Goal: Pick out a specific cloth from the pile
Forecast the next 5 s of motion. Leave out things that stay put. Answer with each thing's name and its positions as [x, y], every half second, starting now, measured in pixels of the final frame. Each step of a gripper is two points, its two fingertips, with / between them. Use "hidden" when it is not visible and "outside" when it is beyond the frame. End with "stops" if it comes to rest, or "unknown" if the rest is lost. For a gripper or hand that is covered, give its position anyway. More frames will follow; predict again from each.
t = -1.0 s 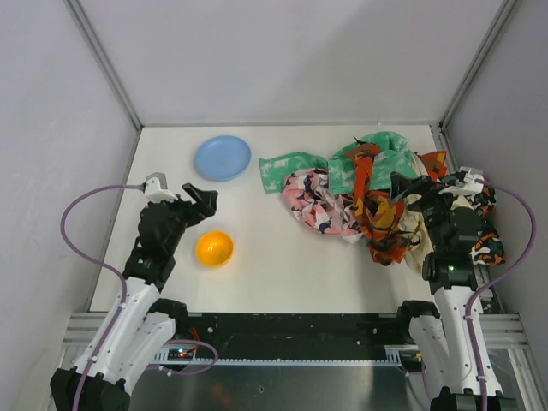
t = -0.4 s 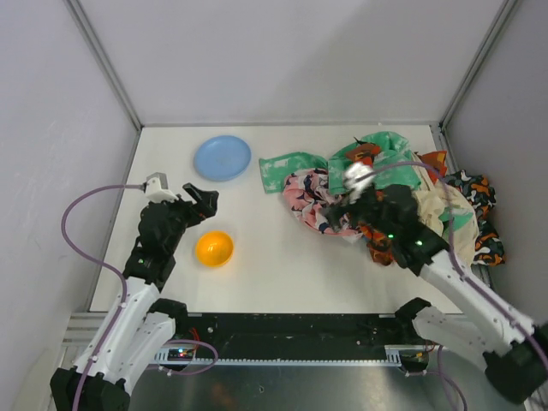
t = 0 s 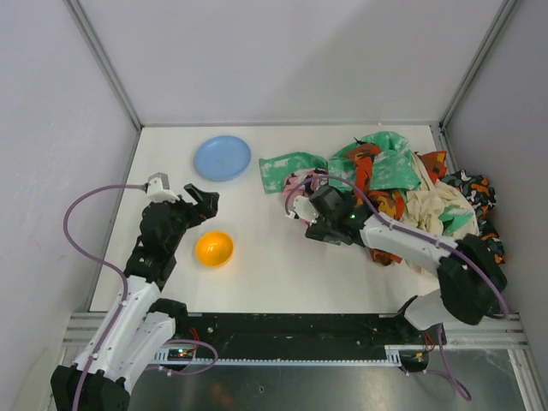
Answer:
light blue cloth: hidden hidden [348, 204] [349, 202] [350, 202] [348, 201] [320, 184] [226, 137] [217, 125] [164, 123] [145, 129]
pink patterned cloth: [322, 204] [321, 184] [333, 157] [375, 158] [377, 160] [380, 162] [382, 167] [379, 173] [368, 175] [363, 176] [362, 177]
orange patterned cloth: [383, 210] [383, 204] [388, 205] [395, 216] [395, 216] [394, 217] [390, 226] [388, 229] [388, 223] [389, 218] [390, 214]
cream cloth: [437, 221] [436, 220] [435, 222] [431, 231] [431, 231] [431, 232] [431, 233] [432, 234] [435, 232] stops
left gripper: [188, 186]/[217, 195] [191, 186]/[220, 197] [203, 183]/[232, 198] [275, 170]/[295, 196] [338, 169]/[347, 196] [347, 176]/[350, 196] [298, 141]/[295, 160] [231, 90]/[234, 115] [190, 64]/[195, 74] [128, 65]/[138, 72] [106, 68]/[116, 75]
right gripper: [308, 233]/[329, 241] [313, 193]/[328, 202] [349, 154]/[355, 168] [416, 157]/[412, 174] [416, 161]/[411, 178] [417, 164]/[412, 181] [417, 169]/[413, 186] [416, 170]/[411, 188] [403, 158]/[395, 183] stops

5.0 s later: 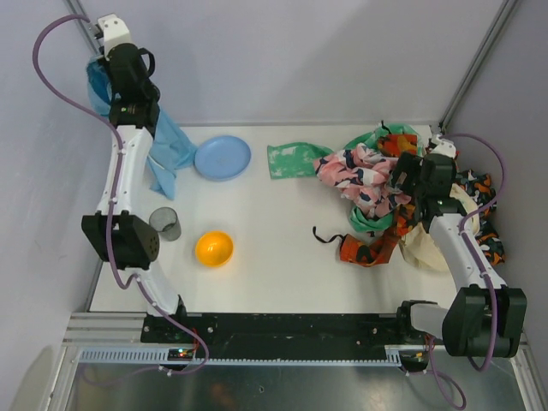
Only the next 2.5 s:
light blue cloth: [144, 129] [140, 147] [157, 161] [169, 174] [175, 176] [175, 176]
left gripper: [104, 69]/[115, 75] [101, 94]/[111, 99] [133, 132]/[145, 132] [138, 155]/[160, 151] [118, 149]/[167, 130] [152, 107]/[183, 128]

